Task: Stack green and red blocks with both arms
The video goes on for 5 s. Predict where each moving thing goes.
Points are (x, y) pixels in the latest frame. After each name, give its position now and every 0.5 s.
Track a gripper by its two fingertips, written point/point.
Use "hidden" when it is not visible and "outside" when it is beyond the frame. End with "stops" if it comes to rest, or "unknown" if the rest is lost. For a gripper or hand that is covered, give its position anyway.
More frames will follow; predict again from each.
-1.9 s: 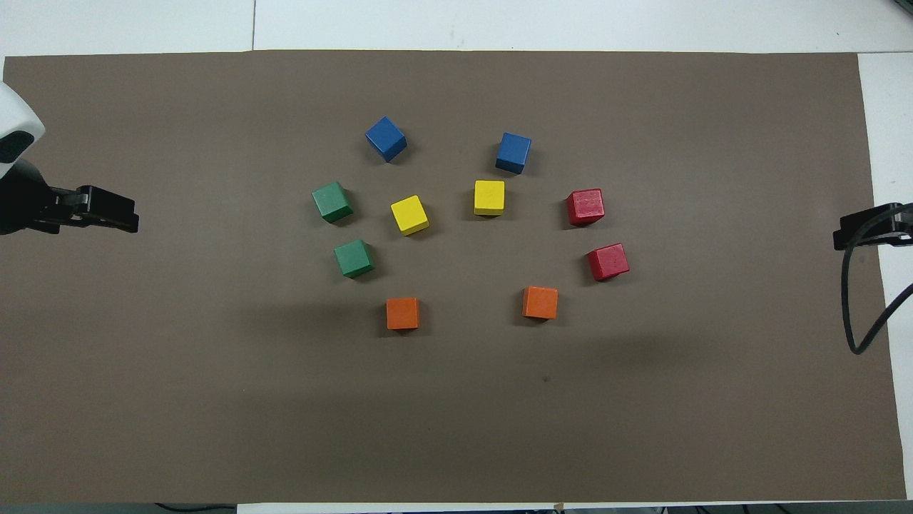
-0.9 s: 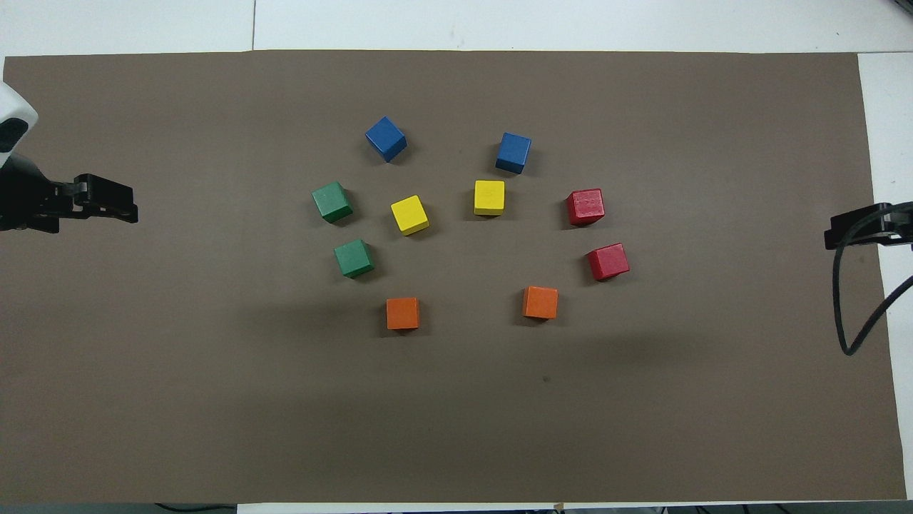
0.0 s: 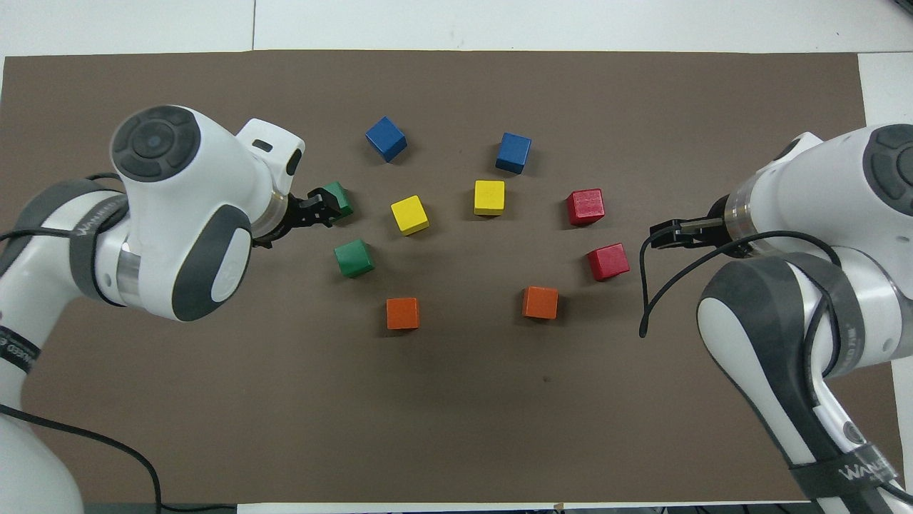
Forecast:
green block: (354, 258) (354, 258) (354, 258) (354, 258) (354, 259) (353, 261) (311, 253) (177, 234) (161, 225) (179, 231) (182, 234)
red block: (608, 261) (608, 261) (608, 261) (608, 261) (608, 261) (608, 261) (608, 261) (608, 261) (608, 261) (640, 232) (665, 228)
robot's left gripper: (321, 218)/(266, 238) (353, 226)/(303, 248) (378, 240)/(330, 258) (375, 239)/(328, 257) (375, 243)/(329, 262) (369, 250)/(338, 262) (331, 242)/(301, 253) (191, 228)/(159, 234) (176, 219)/(145, 224) (192, 226)/(163, 229) (195, 230)/(166, 232)
robot's right gripper: (725, 238)/(662, 241) (685, 249)/(626, 258) (664, 246)/(610, 255) (645, 244)/(594, 254) (638, 243)/(587, 254) (636, 245)/(586, 255) (635, 247)/(585, 257) (631, 248)/(582, 258) (619, 252)/(588, 256) (648, 224)/(616, 226) (734, 210)/(702, 208)

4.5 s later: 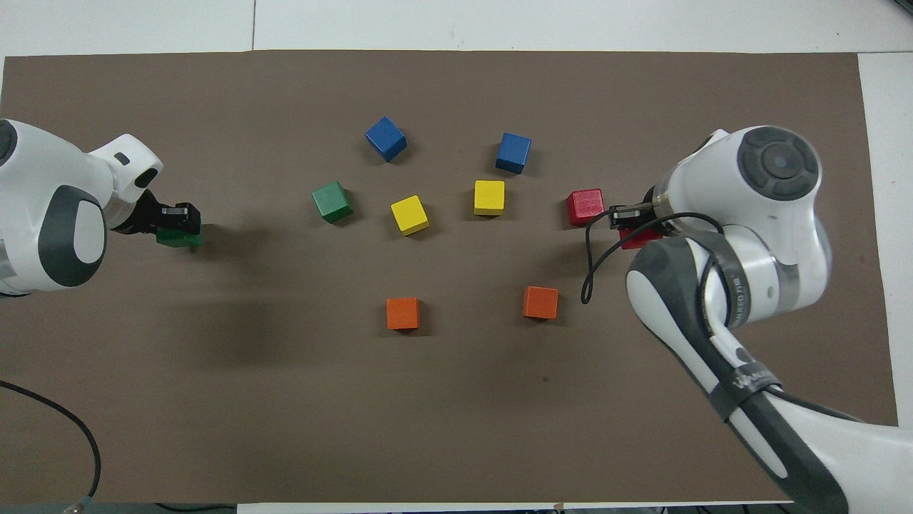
green block: (332, 201) (332, 201) (332, 201) (332, 201) (332, 201) (332, 201) (332, 201) (332, 201) (332, 201) (334, 203) (289, 194)
red block: (641, 231) (665, 228) (690, 225) (711, 224) (715, 228) (715, 227) hidden hidden hidden hidden (715, 227)
robot's left gripper: (193, 227)/(163, 229) (195, 230)/(166, 232) (198, 234)/(170, 237) (201, 234)/(169, 237) (196, 209)/(145, 217) (266, 173)/(216, 193) (339, 162)/(292, 186) (339, 177)/(293, 197) (353, 188)/(309, 209) (356, 194)/(318, 214) (299, 188)/(269, 200)
robot's right gripper: (650, 223)/(618, 225) (734, 210)/(702, 208) (722, 214)/(693, 212) (724, 221)/(695, 220) (727, 222)/(697, 220) (735, 211)/(684, 210) (707, 177)/(647, 184) (641, 176)/(585, 184) (618, 172)/(565, 179) (617, 193)/(566, 198) (615, 201)/(565, 206)

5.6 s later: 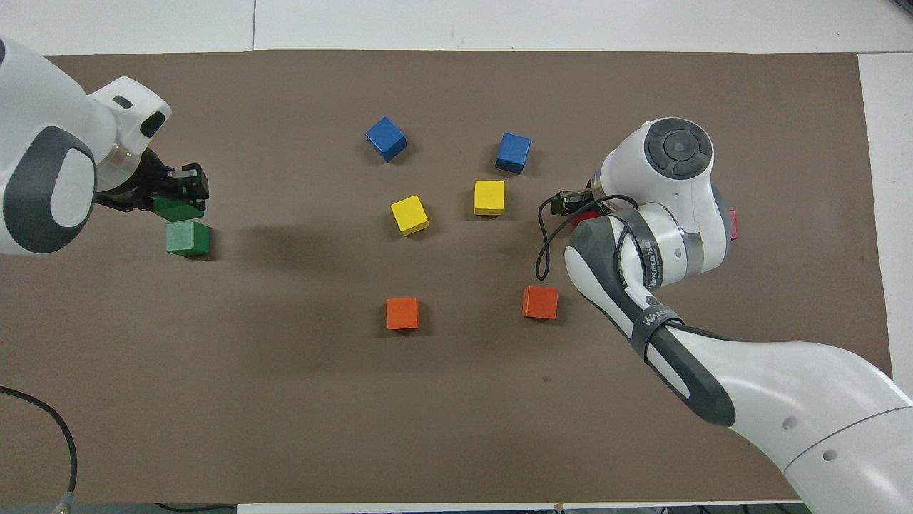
green block: (178, 203) (159, 223) (161, 231) (165, 234) stops
red block: (585, 207) (586, 208) (669, 195) (722, 212) (749, 227) (737, 227) (729, 225) stops
robot's left gripper: (167, 223)/(134, 224) (174, 229)/(144, 231) (178, 234)/(147, 237) (180, 236)/(150, 239) (183, 237)/(153, 240) (184, 238)/(154, 241) (190, 234)/(139, 239) (164, 227)/(108, 232) (106, 254)/(37, 260) (103, 261)/(34, 267) (124, 250)/(55, 253)
robot's right gripper: (611, 205)/(566, 210) (598, 208)/(570, 208) (687, 187)/(654, 187) (746, 223)/(712, 221) (768, 233)/(735, 232) (758, 232)/(726, 231) (747, 229)/(716, 228) (745, 227)/(714, 226) (744, 228)/(713, 227) (743, 227)/(712, 226) (757, 227)/(704, 225)

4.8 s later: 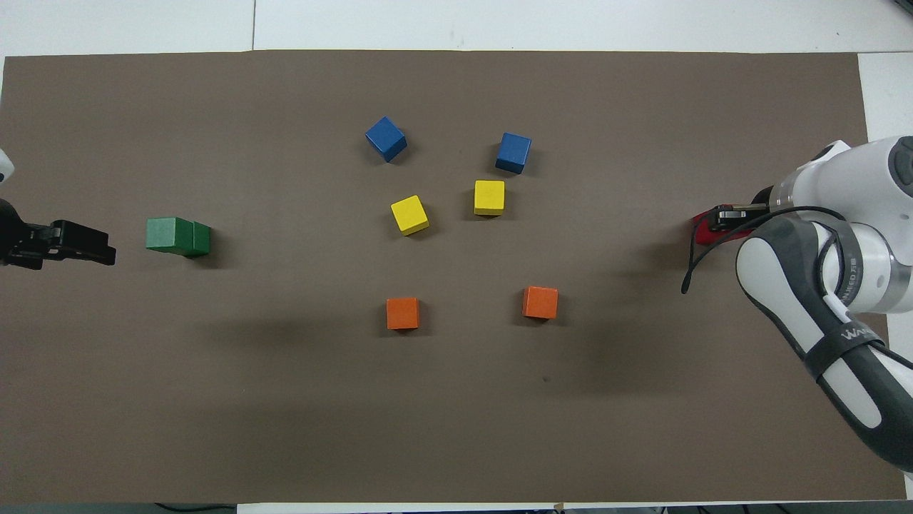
robot's right gripper: (748, 227)/(709, 226) (757, 227)/(704, 225) (764, 216)/(709, 215) (797, 198)/(733, 198) (880, 231)/(799, 232) (901, 238)/(819, 237) outside/(831, 235) (900, 243)/(823, 238) (902, 256)/(823, 251) outside/(833, 258) outside/(840, 257)

